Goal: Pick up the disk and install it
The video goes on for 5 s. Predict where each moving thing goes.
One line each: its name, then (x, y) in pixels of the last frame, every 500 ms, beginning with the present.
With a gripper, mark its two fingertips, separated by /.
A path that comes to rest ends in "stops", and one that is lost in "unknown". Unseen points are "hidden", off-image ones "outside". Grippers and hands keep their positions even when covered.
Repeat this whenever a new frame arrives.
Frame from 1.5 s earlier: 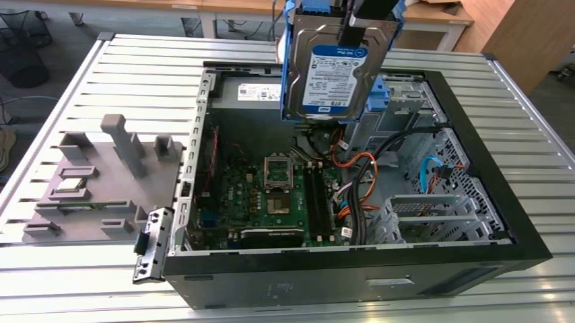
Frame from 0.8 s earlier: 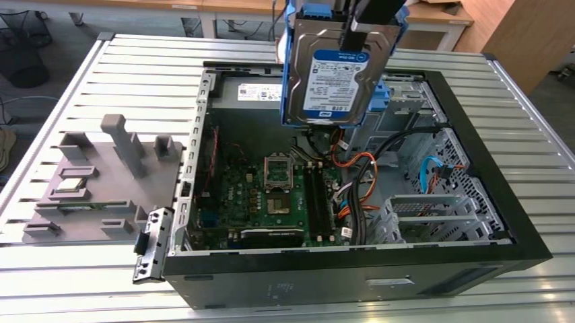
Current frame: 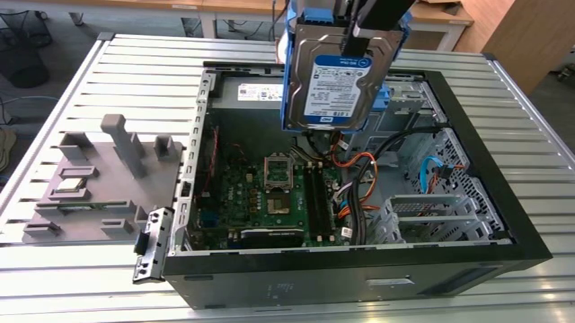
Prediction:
hard disk in blue caddy: (339, 72) (341, 74) (343, 77) (345, 79) (349, 81) (355, 83) (360, 85) (365, 87) (370, 90) (373, 94) (377, 98)
gripper: (347, 40)/(350, 55) (348, 43)/(352, 58) (349, 45)/(353, 60) (353, 47)/(357, 62) (358, 49)/(362, 64) (364, 50)/(369, 66) (370, 52)/(375, 67) (377, 54)/(382, 69) (381, 57)/(386, 73) (384, 61)/(390, 78) (388, 65)/(394, 82)

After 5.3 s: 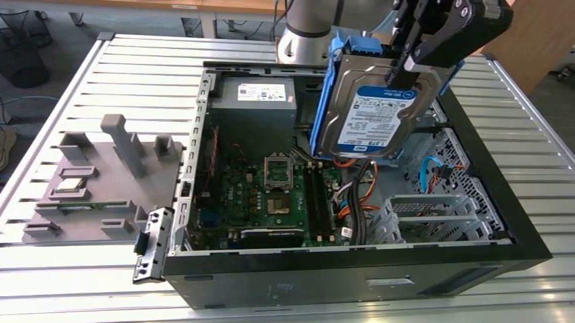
hard disk in blue caddy: (379, 100) (384, 104) (387, 106) (388, 107) (388, 108) (390, 109) (394, 111) (398, 112) (401, 115) (404, 119) (408, 123)
gripper: (391, 68)/(396, 85) (395, 71)/(401, 89) (399, 73)/(405, 91) (400, 73)/(406, 91) (400, 75)/(406, 92) (401, 76)/(407, 94) (405, 77)/(412, 95) (410, 78)/(416, 96) (412, 81)/(419, 99) (415, 86)/(422, 104) (418, 89)/(426, 107)

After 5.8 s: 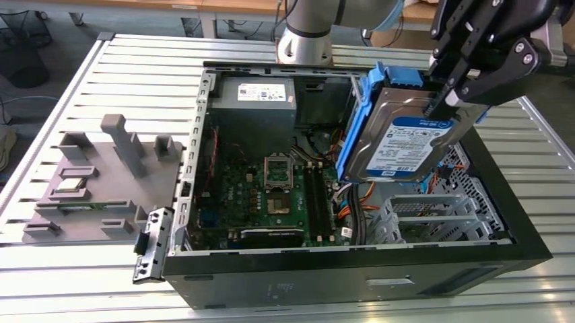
hard disk in blue caddy: (413, 128) (417, 133) (422, 138) (426, 144) (432, 148) (439, 151) (449, 152) (454, 153) stops
gripper: (426, 95)/(434, 114) (431, 100)/(439, 120) (436, 105)/(444, 125) (441, 111)/(450, 131) (447, 116)/(457, 136) (455, 118)/(465, 139) (468, 120)/(478, 141) (475, 121)/(486, 142) stops

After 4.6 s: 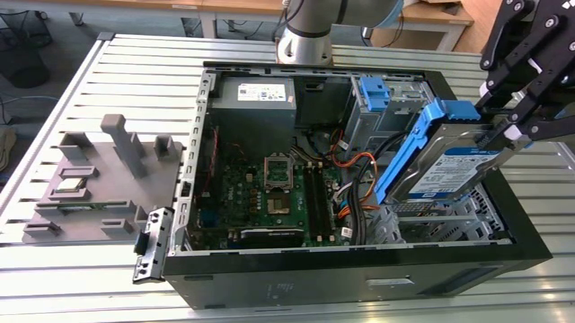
hard disk in blue caddy: (457, 154) (457, 154) (461, 155) (465, 155) (467, 157) (468, 159) (470, 162) (471, 164) stops
gripper: (475, 121)/(487, 142) (475, 121)/(487, 142) (480, 121)/(492, 142) (484, 122)/(497, 143) (486, 125)/(499, 145) (486, 129)/(498, 150) (493, 131)/(505, 151) (494, 132)/(507, 153) stops

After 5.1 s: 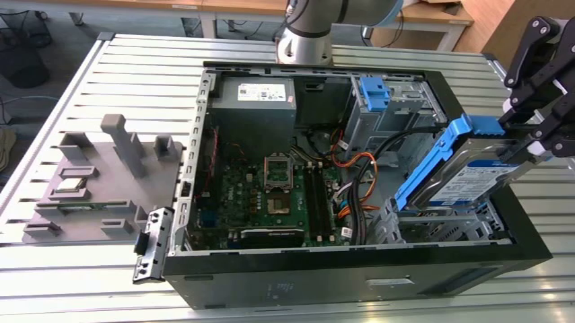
hard disk in blue caddy: (474, 166) (474, 166) (473, 166) (472, 168) (472, 168) (471, 168) (470, 169) (468, 171) (467, 173) stops
gripper: (497, 134)/(510, 155) (497, 135)/(509, 155) (496, 135)/(508, 155) (494, 137)/(506, 157) (495, 137)/(507, 157) (495, 137)/(507, 157) (494, 139)/(505, 159) (492, 141)/(503, 161) (491, 142)/(502, 162) (490, 142)/(502, 163) (487, 146)/(498, 166)

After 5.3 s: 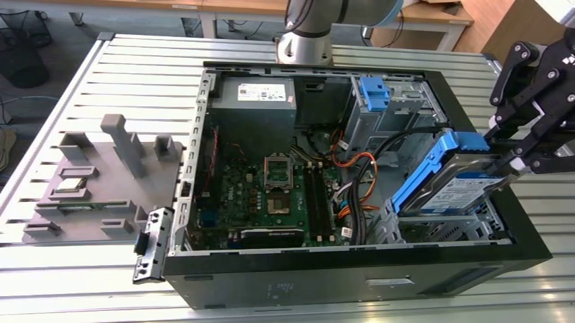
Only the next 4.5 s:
hard disk in blue caddy: (464, 178) (460, 181) (457, 185) (453, 189) (449, 193) (445, 197) (441, 201) (437, 205) (424, 223) (423, 225)
gripper: (485, 148)/(496, 168) (481, 153)/(491, 173) (476, 159)/(486, 178) (472, 164)/(481, 183) (468, 169)/(477, 188) (464, 173)/(473, 192) (460, 177)/(469, 196) stops

